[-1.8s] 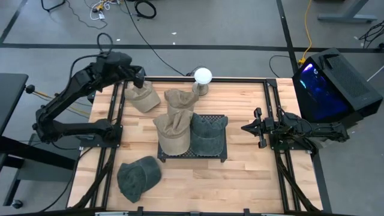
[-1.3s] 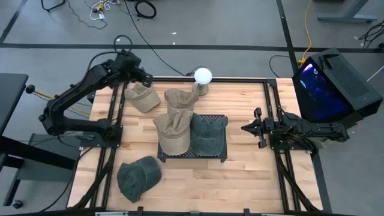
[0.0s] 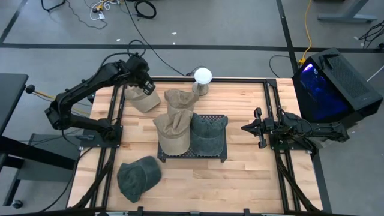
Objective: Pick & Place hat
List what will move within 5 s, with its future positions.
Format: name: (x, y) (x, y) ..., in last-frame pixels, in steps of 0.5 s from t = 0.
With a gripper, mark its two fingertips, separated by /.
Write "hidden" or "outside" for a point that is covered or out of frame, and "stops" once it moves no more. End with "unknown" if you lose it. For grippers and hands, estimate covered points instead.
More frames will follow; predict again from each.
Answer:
robot's left gripper: (146, 79)/(147, 80) (143, 81)/(148, 85) (140, 87)/(147, 92) (139, 87)/(145, 93) (140, 89)/(146, 95) (140, 92)/(146, 98) (142, 92)/(147, 97) (142, 93)/(147, 97) stops

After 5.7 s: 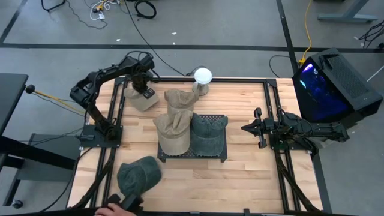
tan baseball cap: (141, 95) (142, 89) (146, 79) (148, 70) (154, 71) (160, 75) (166, 85) (170, 97) (170, 103) (168, 110) (170, 117)
robot's left gripper: (143, 93)/(144, 93) (143, 89)/(143, 89) (146, 78)/(146, 78) (144, 69)/(144, 69) (146, 67)/(147, 67) (154, 74)/(154, 74) (160, 85)/(160, 85) (162, 96)/(162, 96) (160, 102)/(160, 102) (159, 109)/(159, 109) (162, 116)/(162, 116)

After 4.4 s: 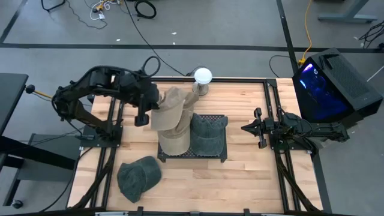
tan baseball cap: (168, 109) (170, 116) (170, 119) (170, 121) (171, 123) (173, 125) (174, 128) stops
robot's left gripper: (159, 108)/(159, 108) (162, 115)/(162, 115) (163, 119)/(163, 119) (164, 121)/(164, 121) (164, 122)/(164, 122) (167, 124)/(167, 125) (170, 128)/(170, 128) (170, 133)/(170, 133) (170, 134)/(170, 134) (173, 132)/(173, 136) (174, 129)/(173, 139)

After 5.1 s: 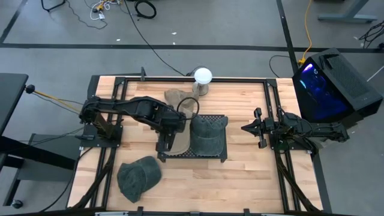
robot's left gripper: (173, 129)/(172, 139) (169, 127)/(168, 137) (161, 126)/(160, 136) (154, 137)/(153, 148) (146, 150)/(145, 161) (141, 160)/(140, 171) (136, 164)/(135, 174) (134, 170)/(136, 179) (135, 173)/(138, 181) (136, 174)/(139, 182) (137, 177)/(138, 180)

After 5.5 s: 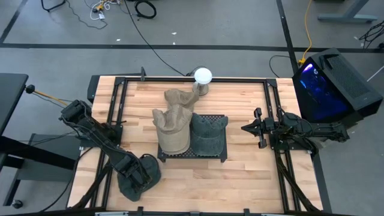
dark green baseball cap: (139, 178) (137, 179) (136, 178) (142, 173) (147, 170) (151, 164) (156, 158) (160, 152) (165, 149) (173, 147) (187, 143)
robot's left gripper: (137, 178)/(137, 179) (134, 181)/(134, 181) (133, 179)/(133, 179) (137, 173)/(137, 173) (144, 167)/(144, 167) (147, 161)/(147, 161) (149, 152)/(149, 152) (155, 144)/(155, 144) (157, 144)/(157, 144) (165, 143)/(165, 143) (175, 139)/(175, 139)

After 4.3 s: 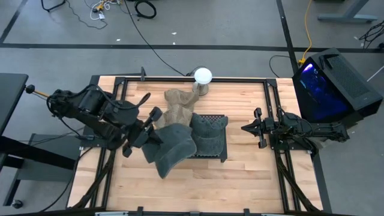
dark green baseball cap: (169, 148) (179, 145) (198, 139) (209, 132) (213, 128) (214, 125) (214, 125) (212, 126) stops
robot's left gripper: (162, 144)/(162, 144) (170, 142)/(170, 142) (187, 136)/(187, 136) (202, 130)/(202, 130) (206, 125)/(206, 125) (206, 122)/(206, 122) (208, 123)/(207, 123) (207, 124)/(207, 124) stops

